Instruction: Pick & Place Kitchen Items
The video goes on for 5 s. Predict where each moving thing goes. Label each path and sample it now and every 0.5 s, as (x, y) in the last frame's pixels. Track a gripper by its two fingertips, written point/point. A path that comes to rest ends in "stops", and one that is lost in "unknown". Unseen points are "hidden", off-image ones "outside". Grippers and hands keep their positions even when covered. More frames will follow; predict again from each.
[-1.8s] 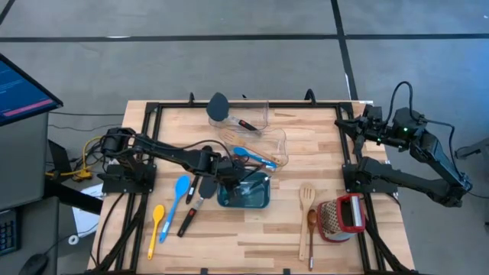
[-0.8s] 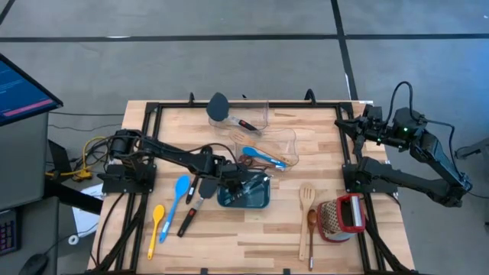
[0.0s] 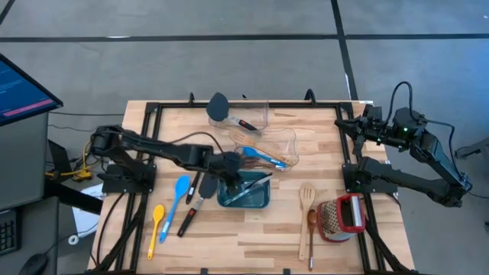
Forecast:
robot's left gripper: (242, 178)/(243, 181) (236, 154)/(238, 157) (232, 146)/(234, 149) (211, 144)/(214, 145) (192, 147)/(194, 147) (189, 150)/(192, 151) (192, 165)/(200, 167) (199, 165)/(206, 167) (197, 165)/(203, 167) (200, 165)/(201, 165) (202, 157)/(203, 157)

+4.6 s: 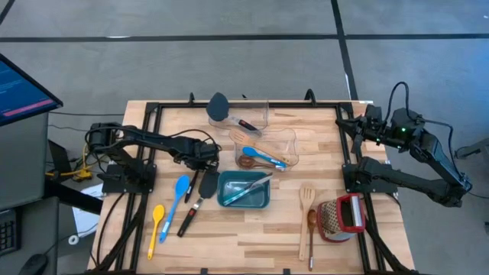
black slotted spoon: (197, 172) (199, 160) (200, 142) (208, 129) (233, 122) (252, 121) (261, 133) (266, 140) (267, 144) (268, 147) (269, 151)
robot's left gripper: (200, 164)/(201, 165) (203, 154)/(203, 154) (200, 136)/(200, 136) (210, 118)/(210, 118) (235, 115)/(236, 115) (257, 115)/(257, 115) (268, 128)/(268, 129) (269, 136)/(269, 136) (269, 145)/(269, 145) (268, 148)/(269, 149) (269, 143)/(271, 148)

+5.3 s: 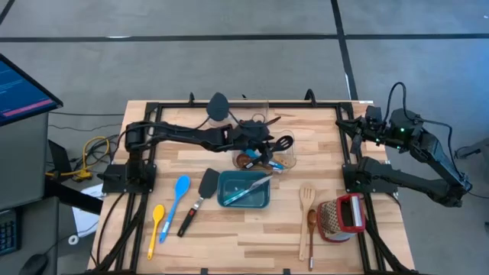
robot's left gripper: (273, 138)/(276, 143) (268, 120)/(269, 121) (250, 123)/(250, 124) (219, 149)/(219, 149) (196, 178)/(196, 178) (177, 192)/(177, 193) (180, 209)/(180, 209) (172, 206)/(173, 206) (171, 204)/(174, 204) stops

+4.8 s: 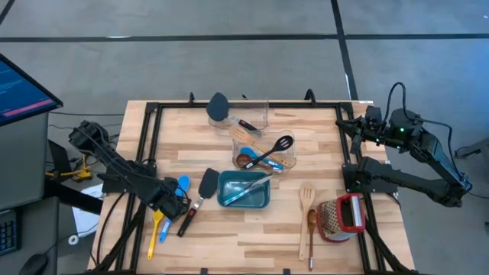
large blue spoon: (175, 205) (175, 205) (172, 207) (176, 205) (183, 195) (190, 179) (214, 159) (238, 140) (254, 130) (257, 137) (261, 144)
robot's left gripper: (170, 203)/(178, 204) (171, 203)/(178, 205) (174, 203)/(175, 203) (181, 202)/(182, 203) (186, 192)/(187, 192) (191, 177)/(191, 177) (205, 146)/(205, 146) (234, 118)/(234, 119) (263, 129)/(263, 129) (268, 134)/(268, 134) (266, 144)/(266, 145)

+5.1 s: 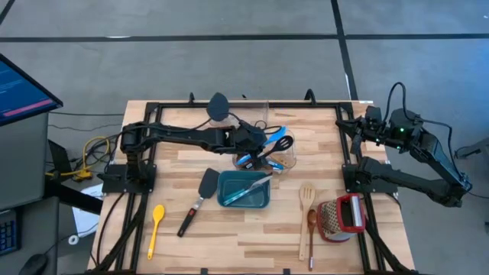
clear plastic container: (264, 150) (256, 151) (251, 151) stops
light wooden slotted spatula: (256, 145) (250, 146) (245, 145) stops
small blue spoon: (261, 158) (254, 160) (249, 160) stops
dark wooden spoon: (256, 163) (249, 164) (244, 164) stops
black slotted spoon: (270, 152) (263, 154) (258, 154) stops
large blue spoon: (262, 145) (255, 149) (251, 149) (254, 150) stops
robot's left gripper: (264, 145)/(264, 145) (256, 149)/(257, 150) (253, 149)/(253, 149) (255, 145)/(257, 149) (265, 138)/(268, 142) (263, 122)/(265, 125) (249, 119)/(249, 119) (232, 160)/(232, 160) (193, 223)/(193, 223) (165, 234)/(165, 234) (156, 221)/(156, 221)

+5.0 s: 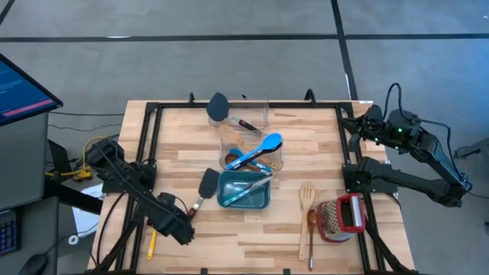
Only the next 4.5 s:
yellow spoon: (155, 228) (155, 228) (156, 228) (163, 225) (170, 222) stops
robot's left gripper: (156, 221)/(156, 221) (156, 214)/(156, 214) (161, 213)/(161, 213) (169, 203)/(169, 203) (179, 189)/(179, 189) (178, 204)/(178, 204) (177, 229)/(177, 229) (178, 238)/(179, 238) (173, 238)/(173, 238) (163, 217)/(163, 217)

